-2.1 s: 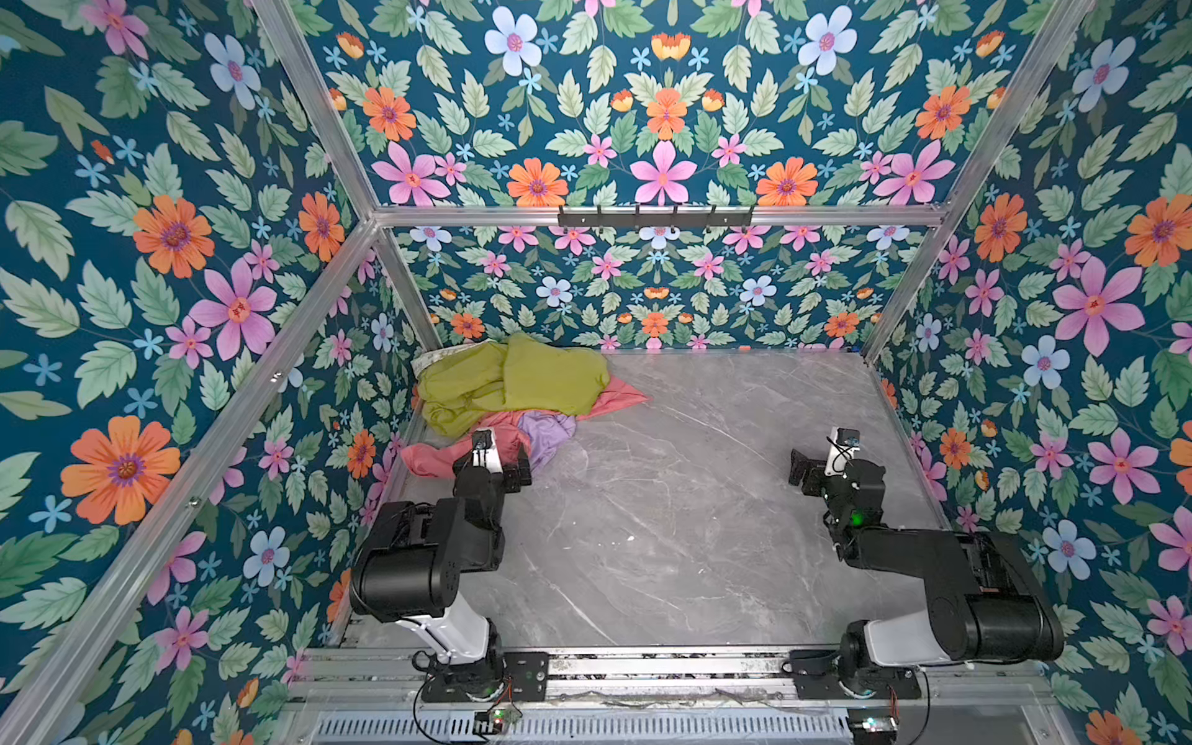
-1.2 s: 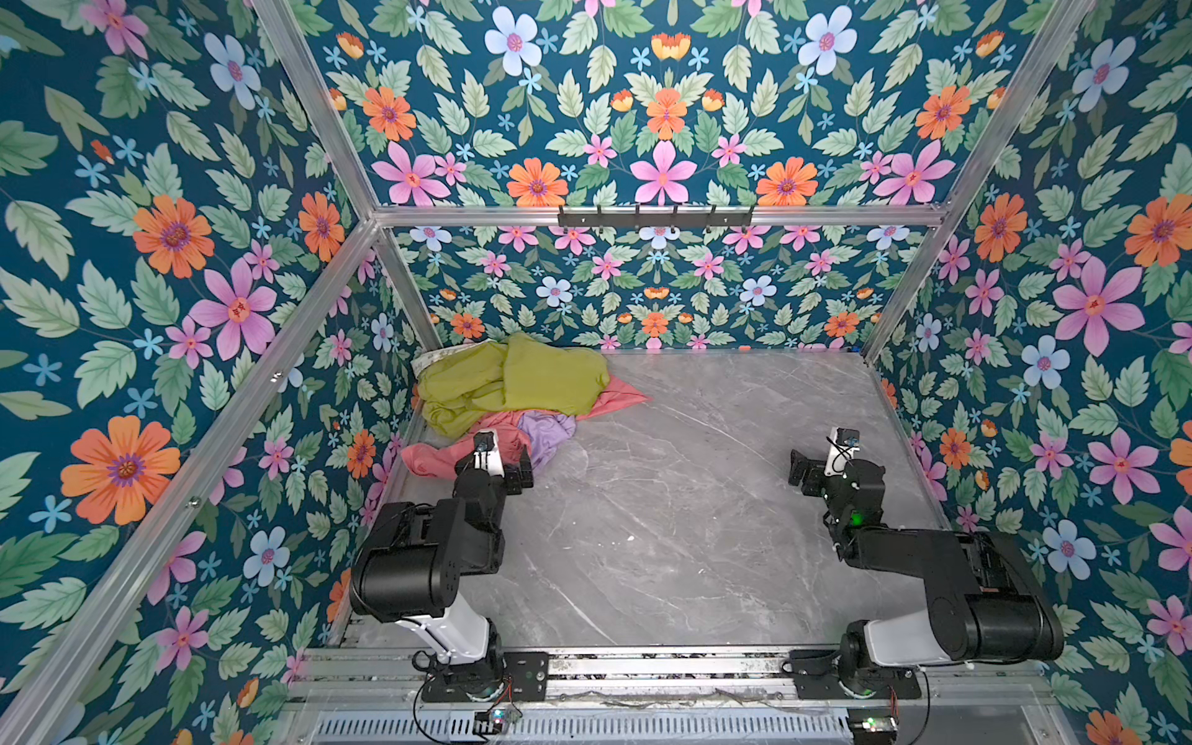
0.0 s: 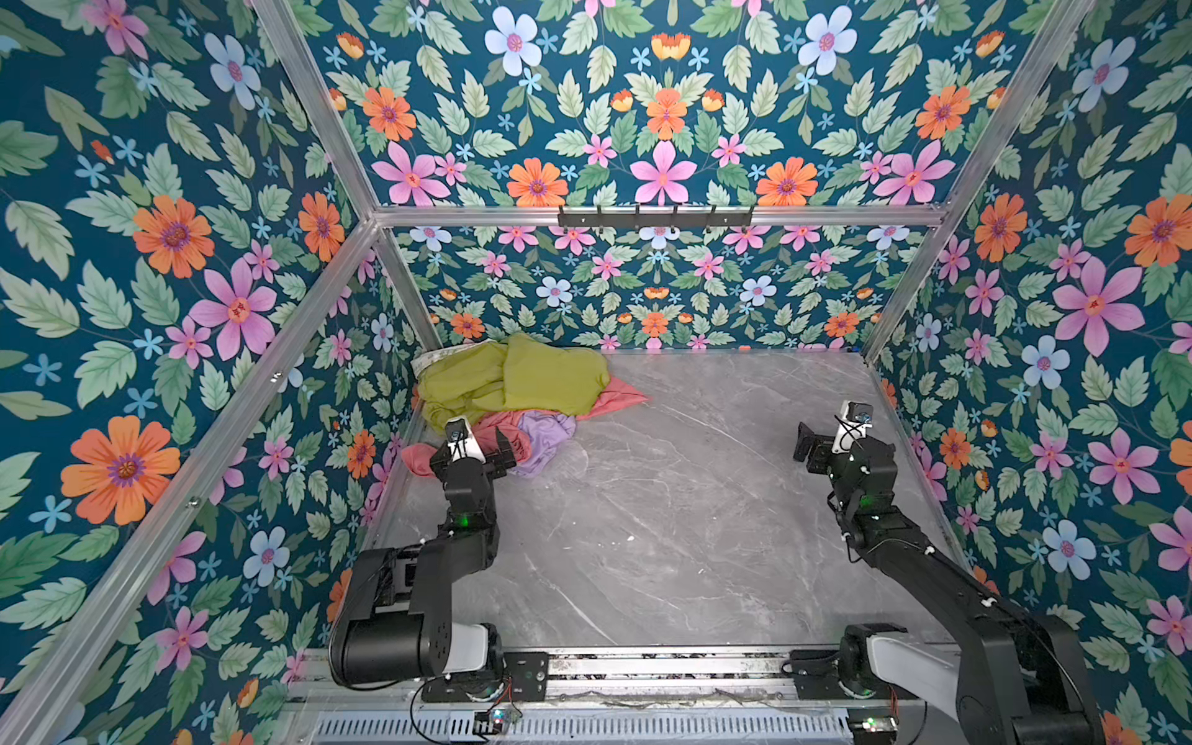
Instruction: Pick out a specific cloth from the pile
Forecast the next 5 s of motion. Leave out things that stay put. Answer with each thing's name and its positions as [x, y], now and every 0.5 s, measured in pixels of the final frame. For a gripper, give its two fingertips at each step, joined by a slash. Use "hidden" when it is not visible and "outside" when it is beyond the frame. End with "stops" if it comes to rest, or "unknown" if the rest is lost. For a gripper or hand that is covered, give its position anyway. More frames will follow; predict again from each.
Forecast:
pink cloth: [507, 428] [507, 428] [507, 428] [507, 428] [507, 428] [507, 428] [509, 428] [509, 422] [509, 408] [509, 400] [509, 397]
robot's left gripper: [445, 443]/[493, 430] [417, 442]/[459, 415] [406, 466]/[443, 435] [404, 477]/[431, 451] [421, 466]/[429, 458] [423, 455]/[424, 454] [421, 432]/[422, 431] [440, 399]/[440, 398] [443, 354]/[444, 353] [448, 328]/[449, 328] [452, 326]/[453, 326]
robot's right gripper: [800, 426]/[849, 432] [743, 432]/[787, 431] [674, 443]/[712, 430] [669, 448]/[705, 435] [671, 449]/[707, 435] [674, 453]/[711, 440] [677, 451]/[714, 438] [672, 442]/[709, 428] [644, 448]/[679, 431] [611, 461]/[640, 439] [555, 472]/[576, 440]

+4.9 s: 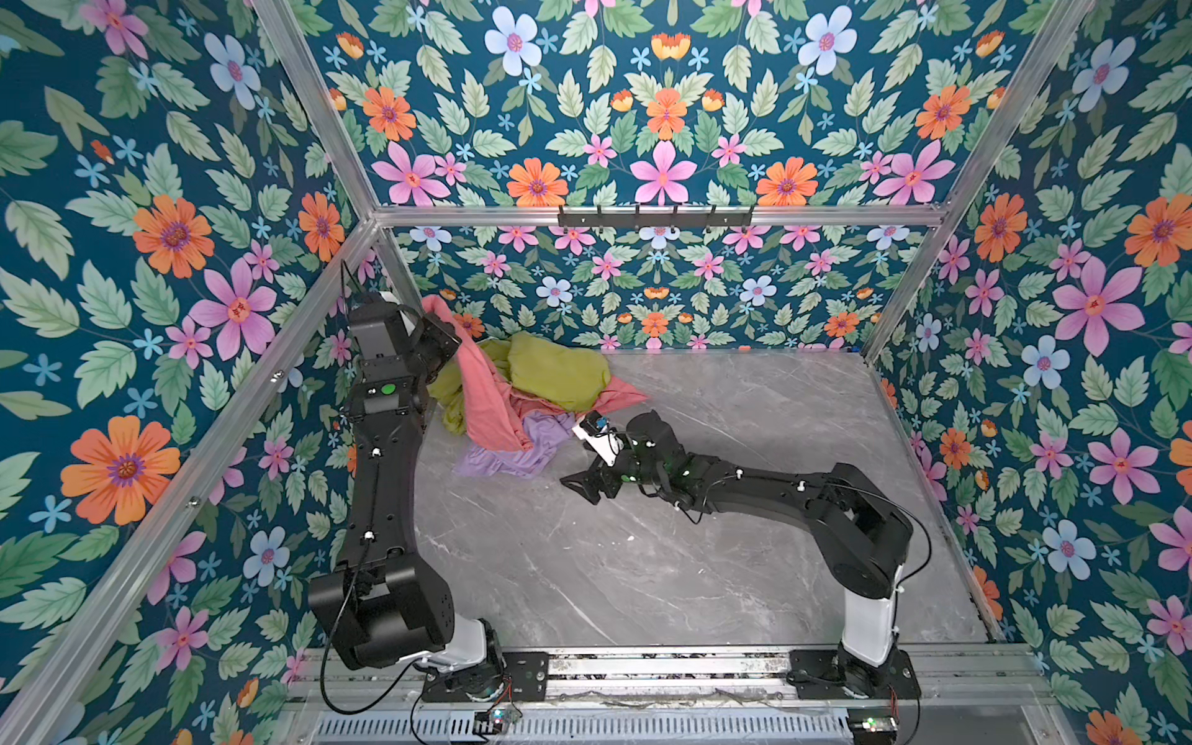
pink cloth: [509, 397] [509, 397] [509, 398] [508, 398] [506, 396] [504, 389] [503, 379] [504, 372] [510, 363] [516, 361] [520, 358]
robot's right gripper: [564, 478]/[586, 444] [526, 452]/[547, 425] [514, 456]/[534, 433] [521, 449]/[523, 446] [514, 427]/[515, 426] [511, 408]/[512, 407] [508, 376]/[509, 374] [508, 347]/[509, 346] [514, 337]/[515, 335] [518, 322]/[519, 320] [521, 313]/[523, 312]

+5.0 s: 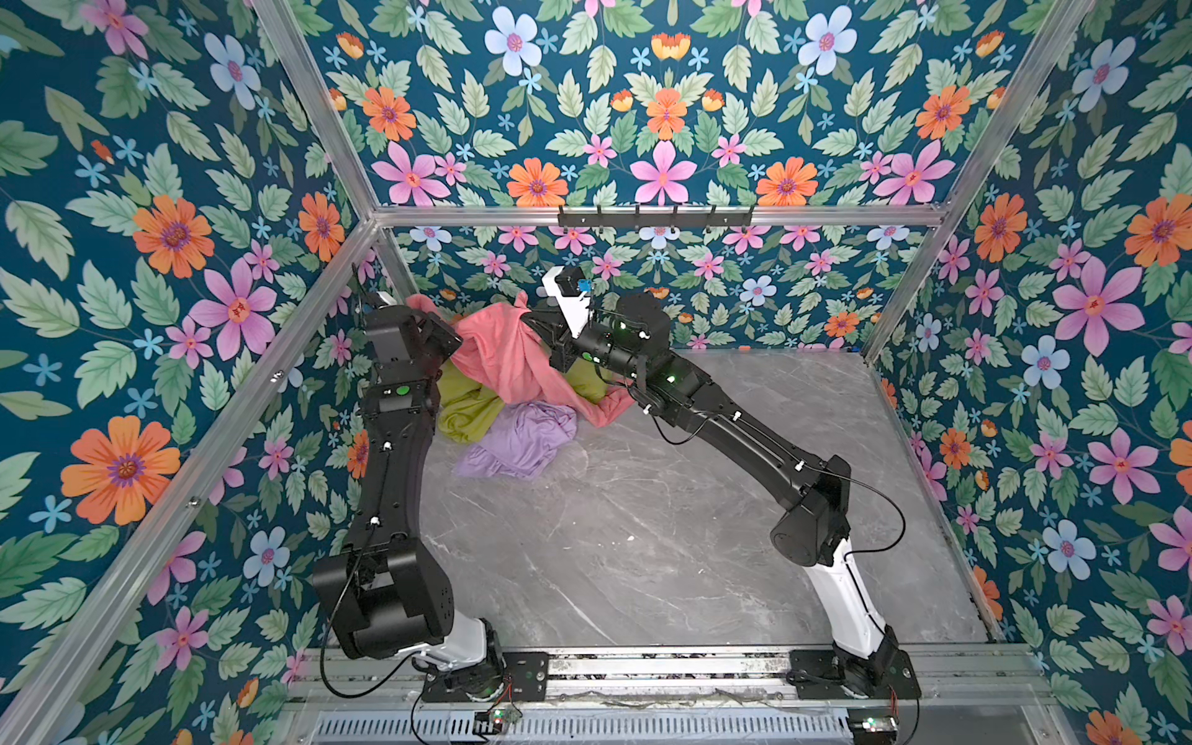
pink cloth: [520, 358] [523, 355] [534, 360] [557, 391] [563, 376] [590, 380] [635, 408] [651, 418] [645, 404] stops
robot's left gripper: [439, 324]/[440, 323] [446, 313]/[447, 313] [453, 302]/[454, 301] [459, 297]/[460, 296] [463, 270]/[464, 270] [488, 291]/[489, 291] [552, 370]/[552, 370] [600, 411]/[603, 411] [577, 424]/[591, 424] [548, 425]/[587, 440] [568, 410]/[603, 437]
robot's right gripper: [521, 313]/[523, 312] [527, 303]/[529, 302] [540, 287]/[541, 285] [554, 279]/[555, 277] [582, 264]/[583, 261] [617, 262]/[619, 259] [650, 279]/[651, 276] [647, 285]/[649, 282] [657, 267]/[659, 264] stops

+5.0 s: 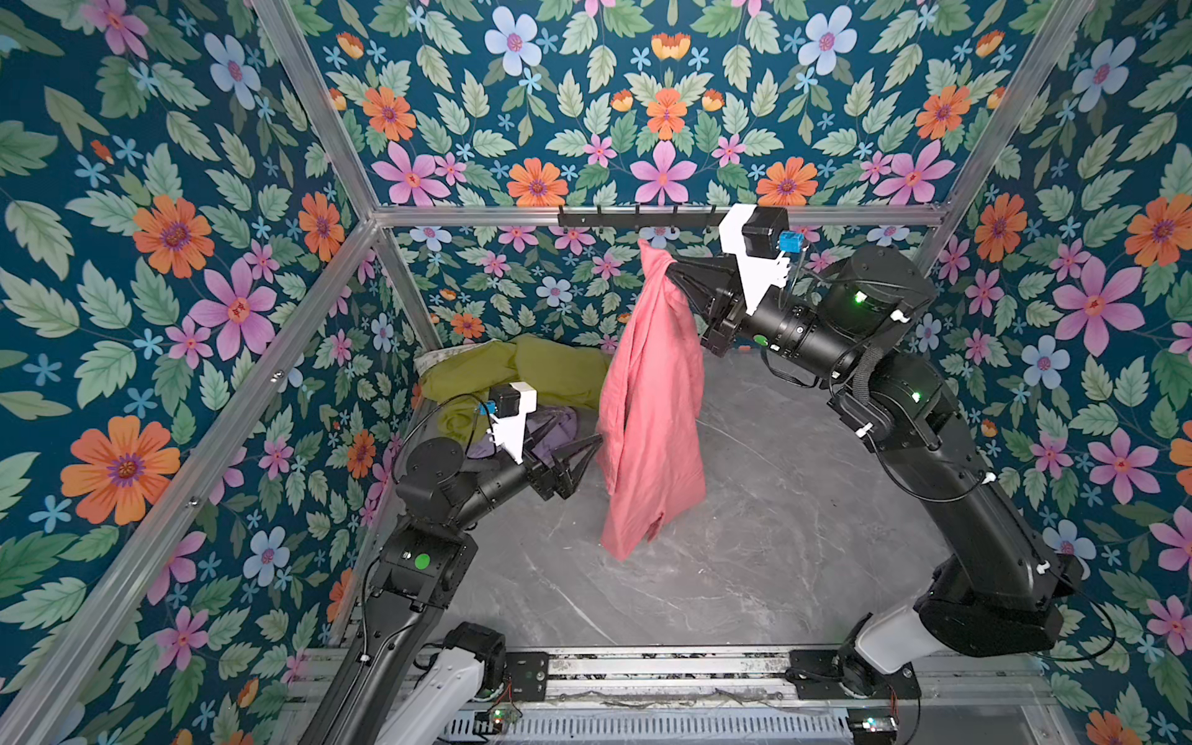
pink cloth: [652, 408] [652, 406] [656, 415] [683, 458] [695, 507] [690, 520] [682, 521] [680, 533] stops
robot's left gripper: [568, 410]/[603, 437] [628, 423]/[662, 455] [641, 430]/[646, 434] [671, 475]/[673, 477] [687, 514]/[688, 515] [675, 530]/[676, 531] [652, 515]/[656, 516] [628, 512]/[650, 517] [614, 501]/[640, 506] stops
robot's right gripper: [665, 263]/[667, 260] [656, 261]/[658, 258] [657, 275]/[659, 272] [693, 333]/[694, 330] [724, 393]/[726, 391] [723, 409]/[725, 408] [712, 420]/[714, 419] [710, 479]/[712, 477] [703, 539]/[704, 538] [702, 588]/[703, 587] [694, 594]/[707, 585]

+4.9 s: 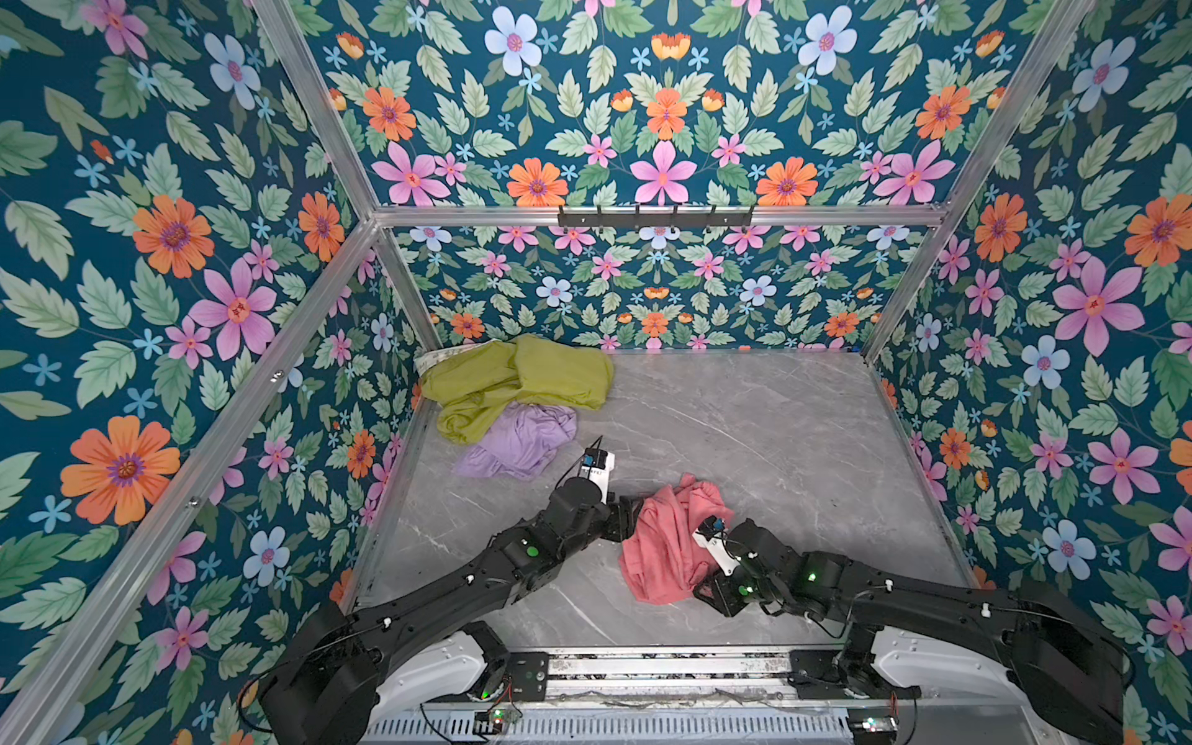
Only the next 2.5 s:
robot's left gripper: [616, 496]/[642, 501] [610, 491]/[637, 496] [538, 475]/[569, 473] [474, 475]/[504, 471] [464, 458]/[491, 453] [462, 457]/[508, 448]
robot's right gripper: [694, 595]/[704, 588] [716, 576]/[742, 562] [761, 511]/[799, 505] [802, 477]/[846, 479] [799, 461]/[841, 466] [798, 452]/[844, 459]

